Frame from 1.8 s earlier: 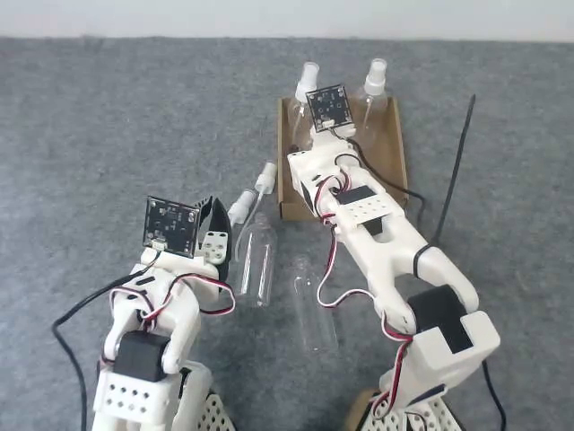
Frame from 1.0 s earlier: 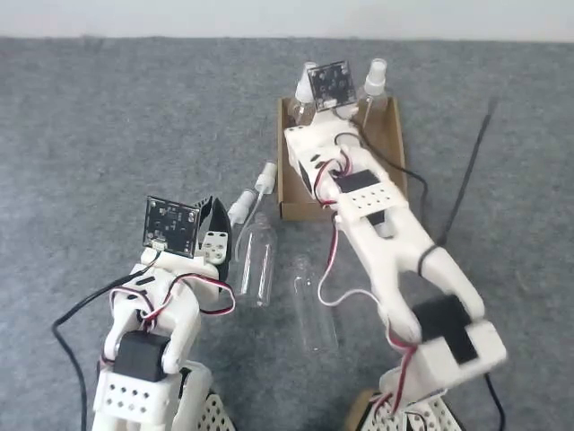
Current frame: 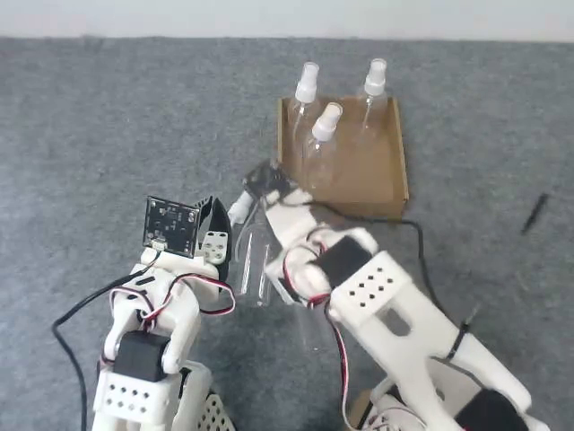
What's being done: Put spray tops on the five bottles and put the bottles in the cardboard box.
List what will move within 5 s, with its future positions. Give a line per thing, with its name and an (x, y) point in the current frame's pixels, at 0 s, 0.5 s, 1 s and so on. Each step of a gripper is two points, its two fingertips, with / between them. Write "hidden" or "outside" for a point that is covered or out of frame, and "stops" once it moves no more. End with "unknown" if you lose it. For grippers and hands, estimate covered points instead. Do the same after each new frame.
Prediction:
white spray top with tube: (230, 227) (230, 227) (230, 227) (230, 227) (230, 227) (230, 227) (229, 228) (214, 229) (201, 240) (194, 259) (193, 263)
left gripper: (211, 197)/(217, 198) (210, 197)/(217, 198) (210, 197)/(216, 198) (215, 194)/(225, 196) (223, 190)/(239, 194) (225, 189)/(245, 194) (230, 194)/(249, 200) (221, 195)/(239, 201) (207, 203)/(225, 208) (197, 218)/(215, 222) (195, 221)/(213, 224)
right gripper: (279, 268)/(320, 245) (325, 271)/(361, 254) (370, 274)/(402, 262) (422, 280)/(450, 279) (478, 288)/(504, 300) (489, 288)/(515, 303) (489, 287)/(515, 303) (489, 287)/(515, 303) (486, 274)/(512, 289) (481, 253)/(508, 267) (488, 261)/(515, 267)

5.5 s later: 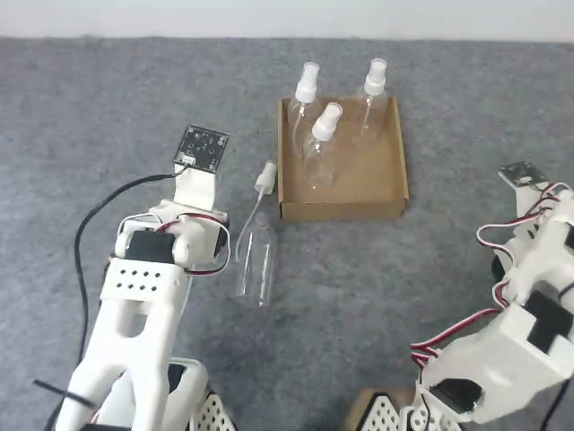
white spray top with tube: (193, 263) (193, 263) (166, 196) (152, 182) (181, 174) (186, 170) (194, 175) (194, 174) (197, 170) (217, 178) (230, 188)
left gripper: (195, 221)/(213, 224) (195, 221)/(213, 224) (150, 151)/(174, 148) (117, 146)/(141, 136) (148, 139)/(172, 130) (153, 135)/(179, 126) (165, 141)/(188, 133) (165, 138)/(188, 130) (168, 134)/(192, 125) (193, 144)/(218, 138) (210, 155)/(235, 151)
right gripper: (496, 266)/(524, 268) (484, 236)/(514, 242) (327, 196)/(359, 183) (248, 261)/(280, 237) (246, 268)/(277, 242) (247, 268)/(278, 242) (245, 270)/(277, 242) (244, 270)/(276, 242) (244, 270)/(276, 242) (243, 267)/(274, 236) (242, 259)/(269, 224)

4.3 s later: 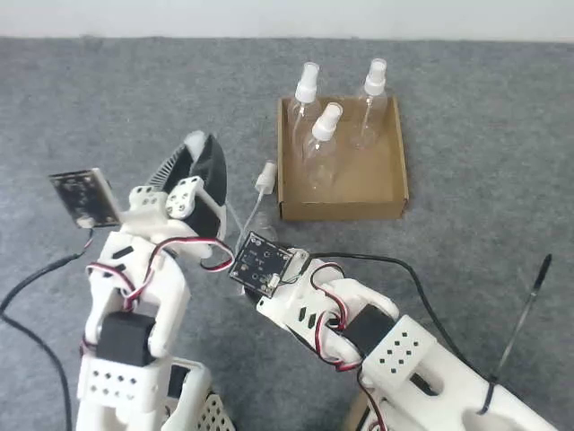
clear plastic bottle: (266, 251) (266, 249) (266, 248) (265, 248) (264, 248) (264, 246) (264, 246) (264, 247) (265, 248) (270, 242) (294, 214)
white spray top with tube: (212, 174) (225, 184) (238, 194) (251, 203) (257, 212) (258, 212) (258, 212) (259, 214) (260, 219) (266, 212) (290, 180)
left gripper: (187, 140)/(212, 133) (203, 151)/(229, 146) (220, 161)/(245, 159) (237, 172)/(263, 174) (219, 165)/(268, 173) (209, 141)/(234, 143) (223, 145)/(244, 148) (219, 133)/(240, 136) (231, 158)/(250, 162) (219, 167)/(240, 171) (195, 186)/(230, 191)
right gripper: (244, 270)/(276, 242) (242, 262)/(271, 229) (241, 254)/(267, 216) (241, 247)/(267, 210) (242, 242)/(269, 208) (242, 241)/(269, 208) (242, 241)/(269, 208) (242, 242)/(269, 209) (243, 245)/(270, 212) (249, 238)/(277, 207) (270, 207)/(304, 180)

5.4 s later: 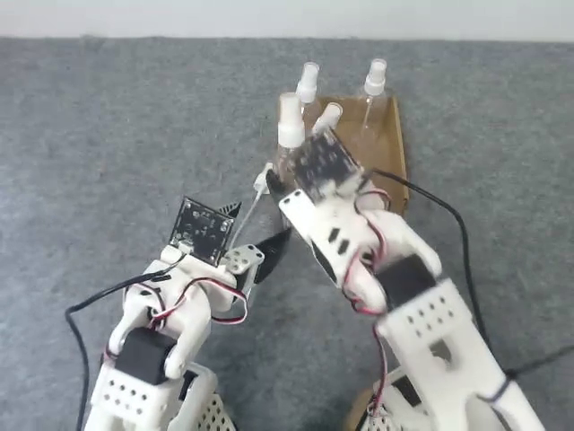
clear plastic bottle: (294, 177) (302, 188) (349, 161) (380, 141) hidden hidden hidden hidden hidden hidden hidden
white spray top with tube: (291, 135) (302, 151) (356, 124) hidden hidden hidden (388, 105) (389, 104) stops
left gripper: (241, 202)/(291, 228) (245, 203)/(299, 233) (235, 199)/(281, 220) (217, 189)/(237, 196) (210, 184)/(216, 186) stops
right gripper: (268, 170)/(307, 147) (276, 183)/(316, 160) (320, 155)/(363, 138) (351, 126)/(396, 114) (356, 123)/(399, 113) (356, 123)/(399, 114) (355, 122)/(398, 114) stops

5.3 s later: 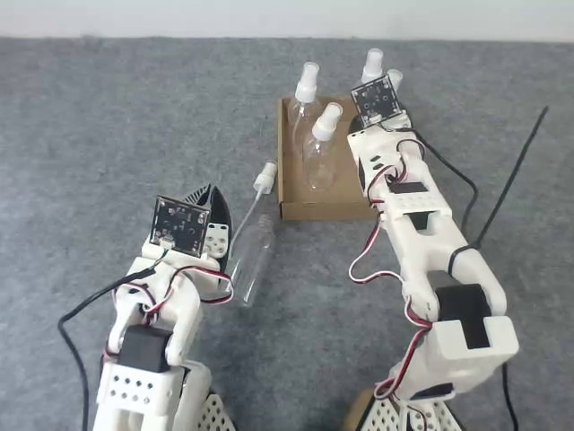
white spray top with tube: (388, 100) (388, 100) (392, 113) (391, 116) hidden (391, 116) stops
left gripper: (210, 184)/(216, 186) (210, 184)/(216, 186) (210, 184)/(216, 186) (210, 184)/(216, 186) (210, 184)/(216, 186) (195, 187)/(202, 186) (76, 159)/(86, 158) (65, 152)/(77, 149) (68, 151)/(80, 147) (71, 152)/(83, 148) (105, 155)/(119, 155)
right gripper: (354, 118)/(399, 109) (354, 118)/(399, 109) (354, 119)/(409, 100) (357, 113)/(411, 94) (364, 90)/(423, 69) (284, 163)/(334, 136) (245, 235)/(286, 208) (237, 248)/(281, 242) (231, 259)/(269, 259) (232, 262)/(263, 254) (292, 248)/(318, 231)

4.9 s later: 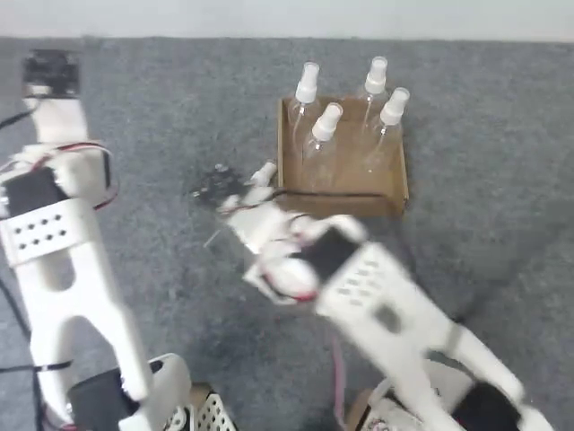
clear plastic bottle: hidden hidden (521, 241) (521, 241) (519, 246) (511, 257) (507, 266) (508, 268) (508, 268) hidden hidden
white spray top with tube: (248, 194) (248, 194) (248, 194) (247, 192) (232, 191) (215, 222) (207, 265) (211, 269) (212, 269) (210, 266) (209, 261)
left gripper: (82, 154)/(95, 153) (198, 159)/(216, 163) (232, 163)/(253, 169) (245, 165)/(266, 171) (232, 166)/(250, 171) (217, 197)/(235, 201) (213, 239)/(232, 244) (211, 235)/(244, 241) (213, 233)/(251, 238) (213, 227)/(243, 232) (213, 220)/(232, 225)
right gripper: (257, 252)/(283, 233) (430, 230)/(458, 222) (485, 254)/(513, 243) (507, 264)/(535, 252) (503, 270)/(532, 258) (494, 283)/(524, 270) (492, 287)/(521, 278) (492, 286)/(522, 279) (492, 286)/(522, 279) (493, 263)/(522, 256) (493, 233)/(523, 226)

